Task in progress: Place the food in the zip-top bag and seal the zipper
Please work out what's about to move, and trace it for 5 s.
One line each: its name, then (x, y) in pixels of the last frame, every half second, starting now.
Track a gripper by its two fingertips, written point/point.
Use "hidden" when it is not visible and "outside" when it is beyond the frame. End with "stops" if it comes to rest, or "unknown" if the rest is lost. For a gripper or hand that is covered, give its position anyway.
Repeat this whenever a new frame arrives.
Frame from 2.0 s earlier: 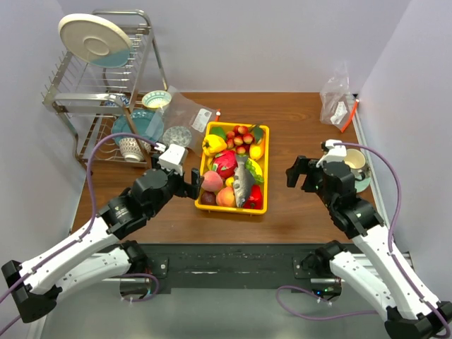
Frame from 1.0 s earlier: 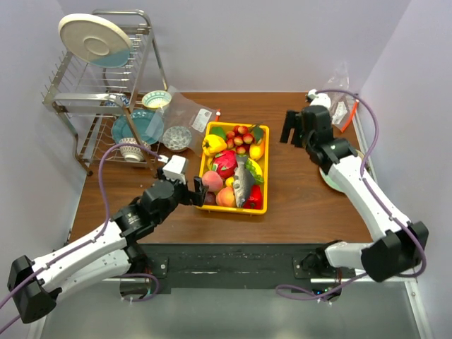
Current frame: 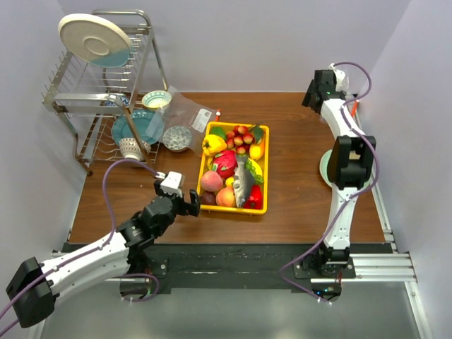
clear zip-top bag with orange zipper: (338, 102) (335, 102) (309, 108) (258, 118) (250, 142) (279, 137) (263, 160) (267, 160) (267, 160) (267, 160) (272, 160)
robot's left gripper: (178, 188)/(201, 195) (178, 188)/(201, 195) (178, 187)/(201, 193) (178, 186)/(201, 193) (178, 187)/(201, 194) (179, 187)/(201, 194) (179, 187)/(201, 194) (192, 178)/(214, 187) (201, 168)/(223, 178) stops
robot's right gripper: (311, 104)/(330, 111) (326, 104)/(326, 104) (300, 97)/(300, 97) (250, 119)/(250, 119) (250, 146)/(250, 146) (269, 135)/(269, 135) (227, 150)/(240, 146) (265, 163)/(278, 159) (278, 181)/(288, 179) (276, 186)/(288, 184) (274, 180)/(277, 179)

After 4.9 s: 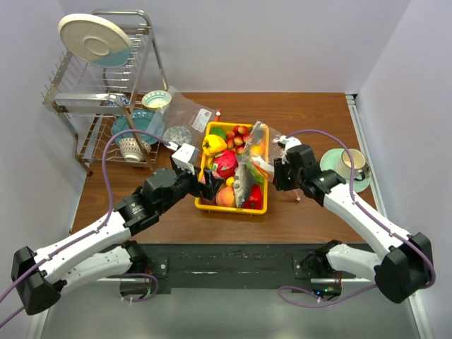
clear zip-top bag with orange zipper: (270, 160) (284, 164) (287, 164) (289, 164) (294, 156) (282, 152) (259, 147) (261, 150) (261, 152) (259, 157) (242, 159)
robot's left gripper: (201, 169)/(223, 179) (207, 169)/(229, 179) (218, 166)/(238, 176) (214, 164)/(235, 175) (213, 164)/(234, 175) (213, 161)/(235, 170) (238, 158)/(256, 168) (252, 159)/(268, 172) (241, 152)/(258, 163) (246, 156)/(254, 160) (234, 147)/(234, 147)
robot's right gripper: (274, 182)/(280, 180) (264, 165)/(264, 165) (274, 160)/(288, 157) (278, 168)/(290, 166) (285, 167)/(288, 166) (271, 157)/(271, 157) (257, 155)/(257, 155) (257, 153)/(257, 153) (256, 154)/(256, 154) (256, 155)/(256, 155) (252, 158)/(252, 158)

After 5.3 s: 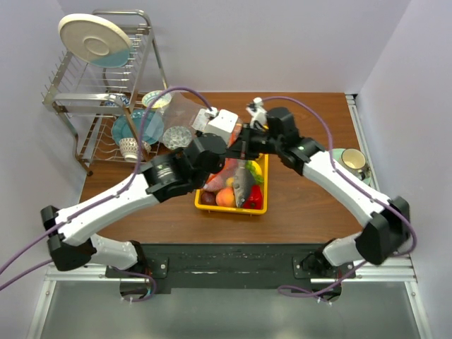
clear zip-top bag with orange zipper: (222, 157) (170, 156) (191, 179) (192, 174) (192, 170) (191, 171) (191, 172) (192, 173) (196, 175) (198, 177) (196, 179)
gray toy fish: (242, 182) (242, 182) (242, 182) (242, 182) (242, 181) (243, 181) (244, 180) (245, 183) (240, 191) (232, 192) (227, 188)
robot's left gripper: (216, 144)/(216, 144) (183, 159)/(183, 159) (201, 178)/(201, 178) (198, 163)/(198, 163) (189, 164)/(189, 164) (188, 164)/(188, 164) (193, 166)/(193, 166) (196, 169)/(196, 169) (201, 171)/(201, 171) (203, 172)/(203, 172) (205, 173)/(205, 173)
robot's right gripper: (223, 155)/(223, 155) (184, 168)/(184, 168) (217, 179)/(217, 179) (234, 181)/(238, 180) (234, 179)/(252, 174) (236, 193)/(257, 187) (239, 191)/(250, 188) (244, 198)/(254, 193) (246, 213)/(253, 206) (235, 207)/(242, 200) (235, 206)/(243, 199)

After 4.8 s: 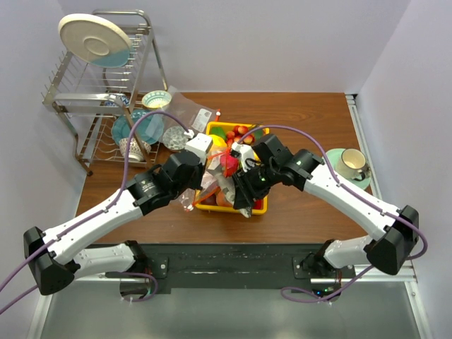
gray toy fish: (230, 189) (222, 187) (216, 183) (216, 184) (217, 192) (218, 196) (217, 196) (217, 196) (215, 191) stops
robot's left gripper: (202, 171)/(202, 171) (212, 178)/(212, 178) stops
robot's right gripper: (235, 206)/(243, 200) (225, 202)/(233, 196) (216, 195)/(224, 189) (214, 187)/(227, 179) (222, 180)/(237, 172) (237, 217)/(253, 213) (224, 211)/(237, 211) (222, 210)/(231, 211) (217, 195)/(221, 195) (215, 196)/(225, 196) (236, 208)/(238, 207)

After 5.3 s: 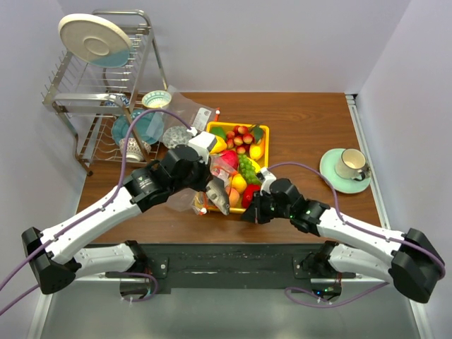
clear zip-top bag with orange zipper: (199, 182) (199, 182) (199, 182) (198, 182) (197, 182) (197, 182) (191, 176) (185, 171) (182, 174) (178, 177) (182, 178)
gray toy fish: (215, 191) (213, 190) (208, 188) (210, 187) (210, 187) (210, 187) (195, 185) (179, 184) (178, 188) (177, 192) (182, 195)
robot's left gripper: (212, 176)/(212, 176) (212, 176)/(212, 176) (211, 175)/(211, 175) (210, 175)/(210, 175) (210, 175)/(210, 175) (211, 173)/(211, 173) (210, 170)/(210, 170) (190, 166)/(190, 166) (170, 169)/(170, 169) (166, 169)/(166, 169) (175, 168)/(175, 168)
robot's right gripper: (241, 218)/(241, 218) (234, 216)/(234, 216) (219, 207)/(234, 210) (220, 203)/(235, 206) (225, 192)/(235, 194) (226, 192)/(226, 192) (222, 181)/(222, 181) (200, 152)/(200, 152) (197, 167)/(210, 165) (215, 186)/(234, 181) (205, 182)/(226, 176)

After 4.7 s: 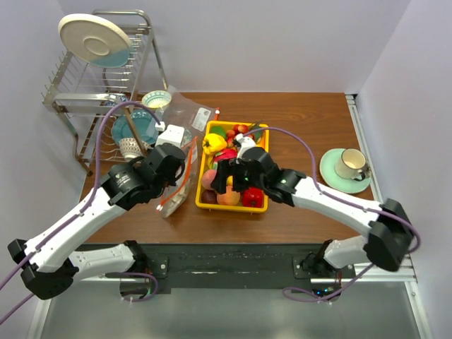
clear zip-top bag with orange zipper: (177, 178) (185, 178) (188, 181) (188, 181) (189, 183) (188, 184) (188, 186) (184, 182) (186, 182) (188, 185) (189, 185)
gray toy fish: (177, 194) (184, 196) (185, 198) (184, 198) (183, 199) (182, 199) (180, 200) (179, 194) (183, 194) (184, 199) (185, 199)
pink peach: (212, 179) (213, 179) (222, 173) (211, 169) (204, 170) (202, 173) (201, 177) (201, 177) (201, 174) (197, 176) (196, 176)
robot's left gripper: (167, 168)/(167, 168) (180, 172)/(180, 172) (189, 173)/(189, 173) (196, 174)/(196, 174) (193, 174)/(193, 174) (194, 171)/(194, 171) (196, 174)/(196, 174) (199, 170)/(199, 170) (203, 169)/(203, 169) (193, 171)/(193, 171) (191, 171)/(191, 171)
robot's right gripper: (212, 185)/(233, 180) (203, 180)/(224, 174) (212, 175)/(230, 170) (214, 171)/(229, 163) (200, 177)/(213, 170) (193, 179)/(205, 175) (189, 189)/(200, 182) (189, 188)/(201, 180) (193, 176)/(207, 172) (193, 178)/(212, 172) (219, 179)/(228, 178)

